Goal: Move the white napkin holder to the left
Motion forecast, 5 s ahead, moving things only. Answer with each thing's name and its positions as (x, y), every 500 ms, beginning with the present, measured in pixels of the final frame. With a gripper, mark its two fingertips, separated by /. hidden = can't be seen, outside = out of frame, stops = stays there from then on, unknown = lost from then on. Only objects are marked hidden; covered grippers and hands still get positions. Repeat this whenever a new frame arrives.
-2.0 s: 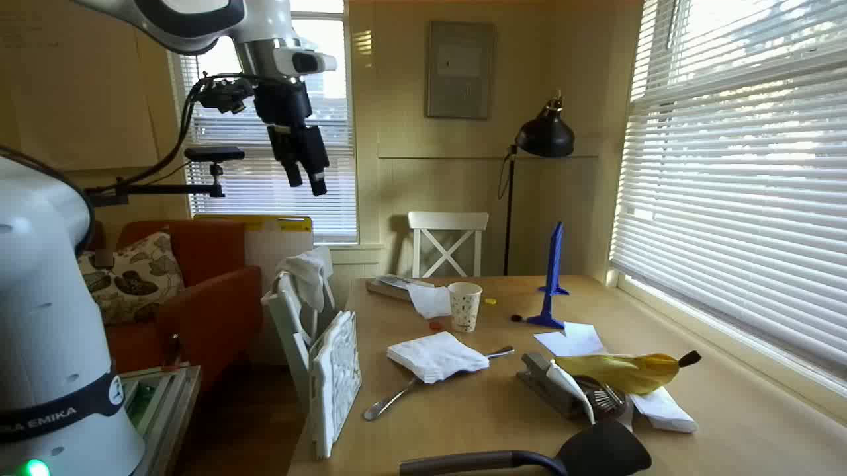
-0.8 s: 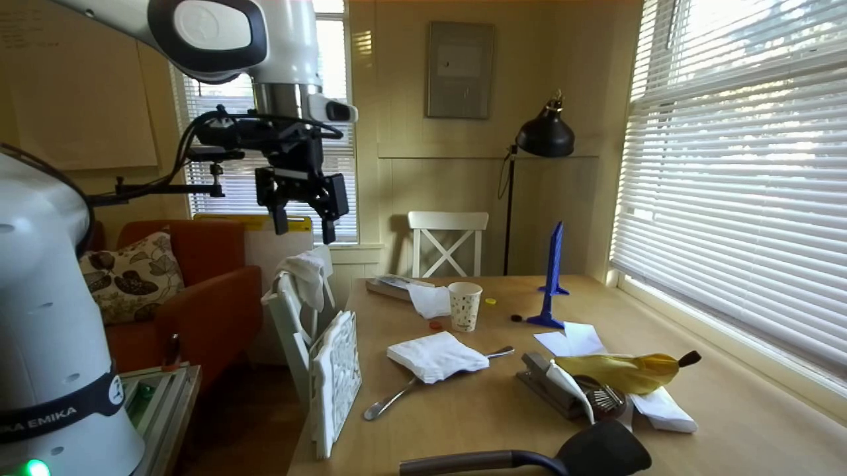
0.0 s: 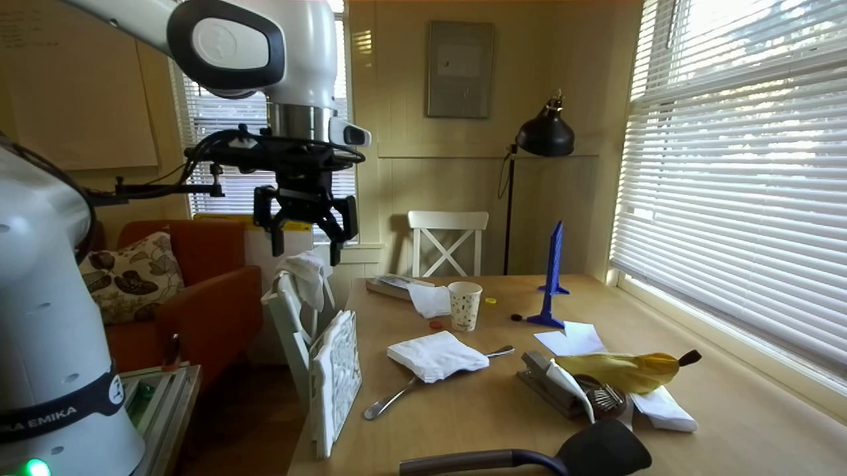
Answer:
white napkin holder: (336, 382) (336, 382) (336, 382) (336, 382) (335, 382) (344, 368) (357, 349) (395, 324) (443, 298) (490, 271) (497, 266)
gripper: (335, 264)/(283, 256) (352, 297)/(297, 292) (359, 337)/(307, 331) (357, 342)/(305, 335) (346, 360)/(305, 354) (335, 362)/(319, 360) (354, 333)/(344, 333) (373, 297)/(364, 298) (392, 290)/(383, 292) (485, 248)/(475, 252) (505, 218)/(496, 221)

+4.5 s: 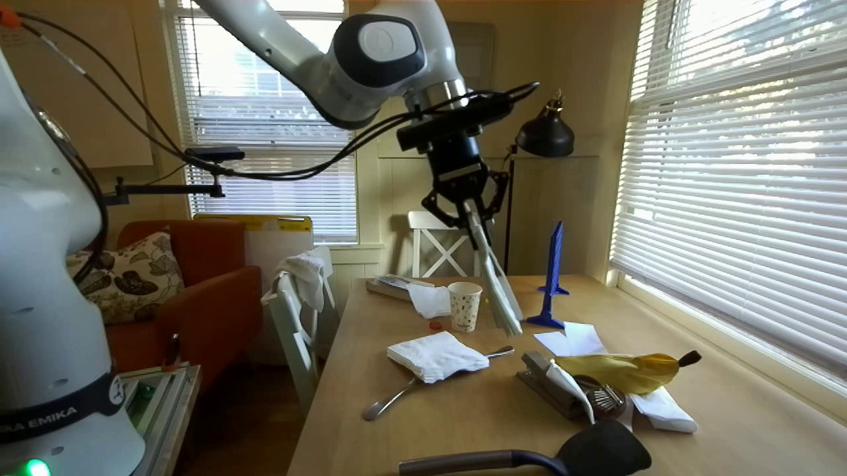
white napkin holder: (494, 270) (497, 265) (501, 261) (511, 266) (564, 263) (569, 265) (566, 279) (564, 292) (561, 306) (557, 316) (553, 317)
gripper: (489, 246)/(479, 249) (505, 219)/(496, 222) (502, 229)/(492, 231) (515, 244)/(507, 246) (568, 245)/(562, 247) (571, 248)/(566, 250) (569, 266)/(566, 269) (565, 288)/(562, 290) (565, 294)/(562, 296) (560, 307)/(557, 310) (563, 296)/(554, 303)

